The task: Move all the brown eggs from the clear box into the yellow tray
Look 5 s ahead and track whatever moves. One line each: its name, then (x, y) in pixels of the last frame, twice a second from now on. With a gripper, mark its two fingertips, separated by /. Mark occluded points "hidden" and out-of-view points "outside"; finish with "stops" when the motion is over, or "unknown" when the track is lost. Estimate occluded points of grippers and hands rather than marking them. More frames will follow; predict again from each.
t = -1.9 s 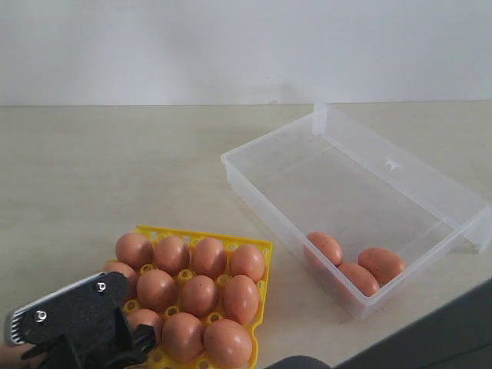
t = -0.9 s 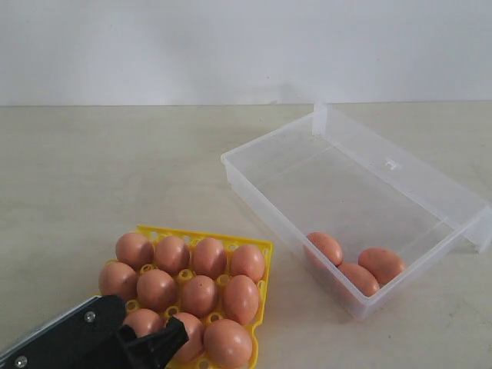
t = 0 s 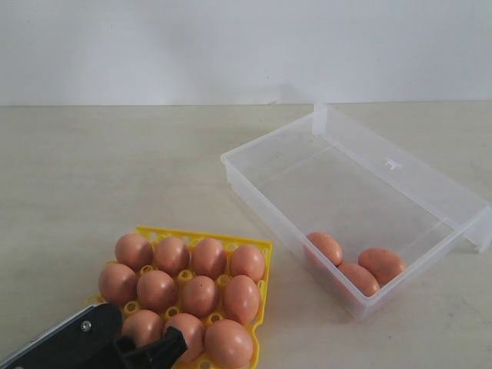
robot's right gripper: outside/(89, 351) outside/(88, 352) outside/(82, 356) outside/(83, 356) outside/(72, 334) outside outside outside outside outside outside

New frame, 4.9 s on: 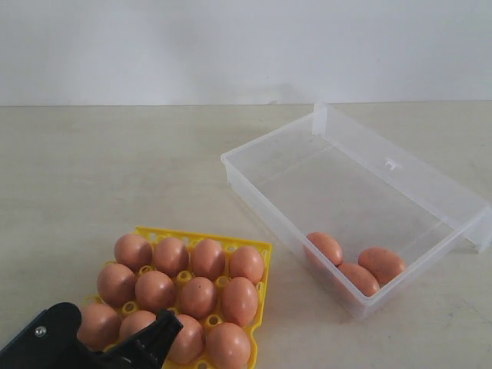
brown egg: (324, 250) (324, 250) (324, 250) (324, 250) (324, 250) (326, 247) (330, 241) (334, 236) hidden hidden (180, 251)
robot's right gripper: outside outside outside (296, 106)/(297, 106) (367, 180)/(367, 180) (321, 242)/(345, 230) (310, 248)/(334, 239) (318, 204)/(343, 200) outside outside (93, 365)/(133, 323)

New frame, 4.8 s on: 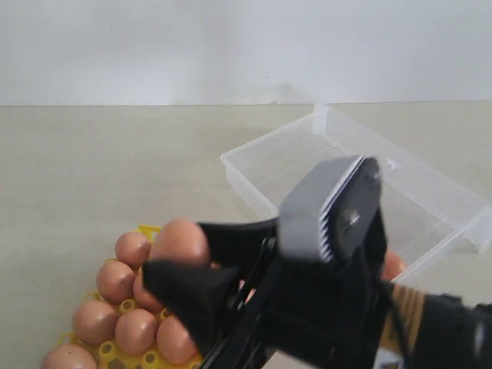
brown egg: (180, 251) hidden hidden hidden hidden hidden hidden (112, 367) stops
robot's right gripper: (152, 265)/(190, 233) outside/(78, 359) outside/(105, 359) outside/(109, 346) outside/(113, 359) outside/(111, 352) outside/(116, 343) (344, 104)/(368, 101) (459, 92)/(484, 90) outside (467, 174)/(467, 174)

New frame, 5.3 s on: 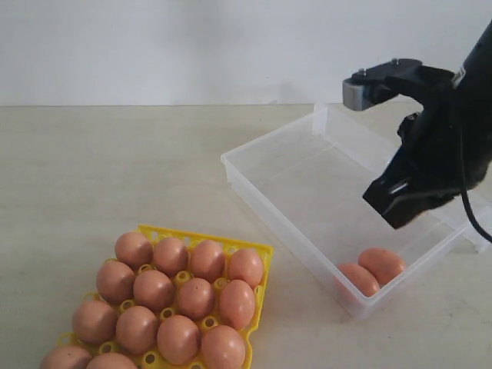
brown egg: (382, 265) (382, 265) (383, 265) (385, 266) (390, 266) (379, 207) (344, 68) (348, 121) hidden (190, 139) (178, 227)
brown egg: (357, 281) (357, 281) (357, 281) (357, 281) (359, 284) (365, 291) stops
robot's right gripper: (390, 212)/(391, 212) (354, 237)/(380, 215) (367, 247)/(391, 223) (365, 268)/(389, 246) (364, 269)/(385, 251) (371, 276)/(391, 258) (323, 54)/(354, 48) (328, 105)/(358, 103) (282, 114)/(312, 108) (163, 126)/(201, 115) (94, 367)/(135, 323)

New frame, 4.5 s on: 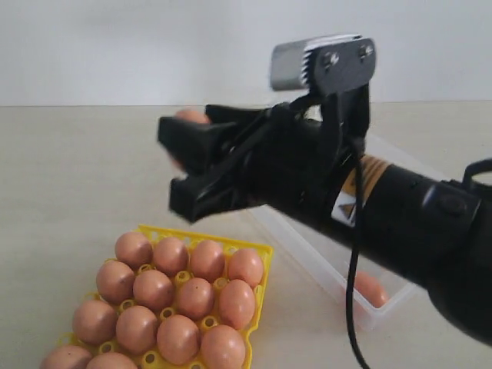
brown egg: (190, 139) (178, 227) (167, 314) (162, 367) hidden hidden hidden hidden hidden hidden hidden
robot's right gripper: (163, 126)/(201, 115) (94, 367)/(135, 323) outside/(163, 350) outside/(169, 359) outside/(169, 359) (388, 166)/(412, 164) (443, 123)/(464, 118) outside (392, 235)/(406, 221) (355, 241)/(386, 216) (345, 277)/(379, 255)

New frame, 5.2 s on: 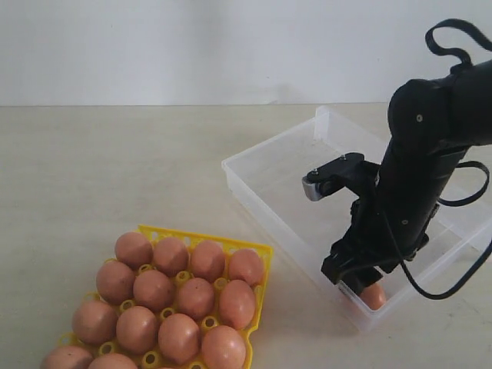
brown egg: (365, 293) (371, 295) hidden (251, 81) (218, 252) (184, 367) hidden (204, 367) (203, 367) hidden hidden
robot's right gripper: (347, 293)/(380, 269) (354, 310)/(377, 292) (321, 173)/(351, 164) outside (178, 362)/(214, 318) outside outside outside/(214, 360) outside/(212, 362) outside/(211, 362) (144, 357)/(190, 306)

